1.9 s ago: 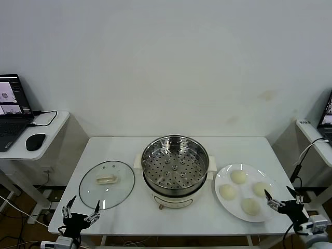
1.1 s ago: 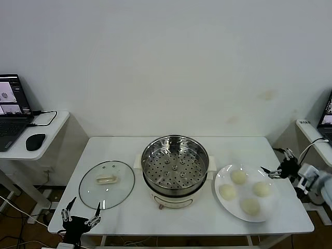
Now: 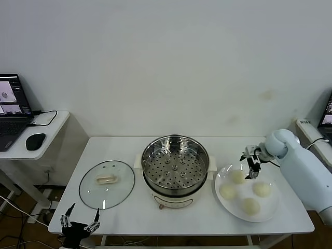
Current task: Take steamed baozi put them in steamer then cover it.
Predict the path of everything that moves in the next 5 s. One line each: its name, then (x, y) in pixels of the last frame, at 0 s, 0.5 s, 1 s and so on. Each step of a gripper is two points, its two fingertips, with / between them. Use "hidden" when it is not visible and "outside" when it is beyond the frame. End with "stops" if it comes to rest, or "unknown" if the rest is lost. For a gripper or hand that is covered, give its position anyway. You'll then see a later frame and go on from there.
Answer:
white baozi: (239, 177) (239, 177) (239, 177) (234, 170) (223, 152) (212, 135) (190, 125) (177, 135) (176, 142) (174, 146) (171, 151)
robot's right gripper: (241, 163)/(245, 180) (241, 168)/(245, 185) (239, 169)/(242, 185) (239, 171)/(241, 182) (236, 158)/(238, 170) (211, 128)/(214, 139) (185, 122)/(193, 132) (172, 133)/(184, 140) (171, 142)/(184, 145) (169, 150)/(181, 152) (165, 153)/(178, 155)

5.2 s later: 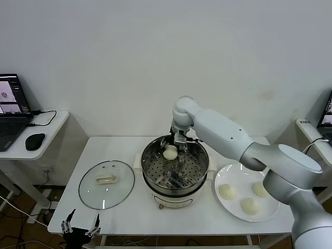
white baozi: (227, 191) (227, 191) (227, 191) (227, 191) (227, 191) (227, 191) (227, 191) (227, 191) (227, 191) (233, 185) (234, 164)
robot's left gripper: (75, 209)/(99, 213) (75, 208)/(99, 213) (81, 202)/(104, 207) (85, 200)/(108, 206) (87, 204)/(110, 210) (86, 206)/(109, 212) (88, 207)/(110, 212) (88, 207)/(110, 213) (89, 208)/(111, 214) (91, 205)/(113, 211) (93, 201)/(115, 207)
robot's right gripper: (164, 151)/(178, 154) (163, 141)/(181, 148) (188, 120)/(200, 137) (233, 143)/(239, 163) (241, 170)/(245, 188) (232, 178)/(236, 196) (228, 182)/(232, 200) (227, 184)/(231, 201) (228, 186)/(231, 200) (235, 182)/(237, 192) (239, 158)/(241, 168)

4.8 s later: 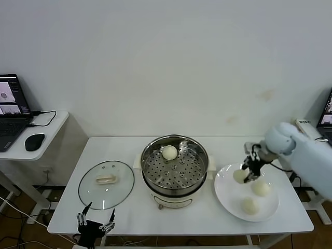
white baozi: (241, 176) (220, 152) (185, 154) (161, 165) (157, 167) stops
robot's left gripper: (92, 202)/(114, 209) (94, 198)/(116, 205) (91, 193)/(114, 200) (91, 192)/(114, 198) (91, 193)/(114, 199) (93, 193)/(116, 199) (92, 195)/(115, 201) (93, 199)/(116, 205) (95, 204)/(117, 211) (94, 206)/(116, 212) (94, 207)/(116, 213)
robot's right gripper: (243, 170)/(245, 180) (220, 145)/(222, 155) (183, 152)/(186, 162) (163, 162)/(165, 172) (158, 163)/(160, 172) (158, 156)/(161, 173) (180, 137)/(184, 155) (226, 148)/(230, 167) (247, 175)/(253, 195) (252, 189)/(258, 209) (249, 195)/(255, 215)

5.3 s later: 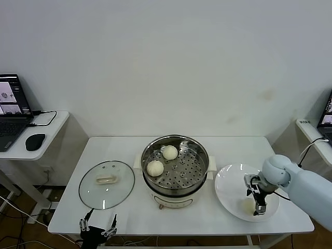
white baozi: (251, 206) (251, 206) (250, 194) (232, 164) (204, 145) (192, 155) (180, 166) (175, 172) (174, 177) (174, 181) (175, 182)
robot's left gripper: (94, 208)/(116, 214) (95, 208)/(117, 214) (97, 205)/(119, 211) (94, 201)/(116, 206) (86, 199)/(110, 204) (83, 200)/(107, 204) (82, 199)/(106, 203) (86, 199)/(110, 202) (86, 199)/(110, 203) (86, 199)/(110, 203) (90, 198)/(113, 202)
robot's right gripper: (249, 197)/(254, 216) (250, 199)/(254, 215) (252, 193)/(256, 206) (234, 155)/(237, 167) (192, 133)/(198, 146) (169, 144)/(181, 153) (166, 163)/(181, 167) (170, 174)/(185, 175) (167, 182)/(182, 182) (165, 180)/(185, 181) (174, 146)/(193, 157)

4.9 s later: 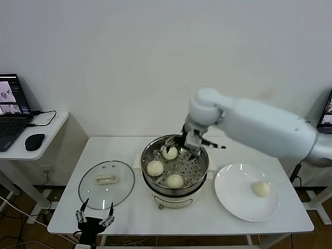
white baozi: (261, 189) (261, 189) (261, 189) (261, 189) (261, 189) (261, 189) (261, 189) (261, 187) (255, 177) (232, 160) (203, 148)
robot's left gripper: (89, 198)/(112, 203) (92, 196)/(115, 201) (96, 199)/(118, 204) (96, 202)/(118, 207) (96, 203)/(118, 208) (97, 203)/(119, 208) (97, 203)/(119, 208) (97, 203)/(119, 208) (98, 201)/(120, 206) (94, 196)/(116, 201) (89, 194)/(112, 199)
robot's right gripper: (169, 154)/(189, 162) (213, 131)/(223, 150) (251, 154)/(255, 173) (259, 175)/(262, 194) (261, 177)/(264, 195) (262, 180)/(266, 198) (262, 182)/(265, 199) (262, 184)/(265, 196) (261, 175)/(262, 187) (235, 152)/(236, 164) (206, 143)/(207, 155)

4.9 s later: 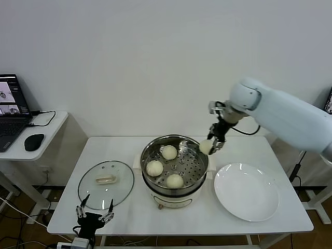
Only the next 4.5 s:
white baozi: (206, 147) (189, 151) (190, 159) (191, 164) stops
robot's left gripper: (90, 194)/(113, 199) (89, 193)/(112, 197) (89, 193)/(112, 198) (89, 194)/(112, 199) (88, 193)/(111, 197) (83, 189)/(108, 191) (82, 184)/(106, 189) (94, 177)/(108, 189) (94, 173)/(99, 186) (99, 169)/(102, 182)
robot's right gripper: (211, 143)/(213, 155) (192, 146)/(194, 158) (191, 154)/(194, 165) (193, 156)/(196, 171) (192, 138)/(192, 155) (199, 99)/(188, 114) (238, 117)/(219, 123) (267, 153)/(247, 153) (275, 163)/(255, 162) (281, 166)/(260, 164)

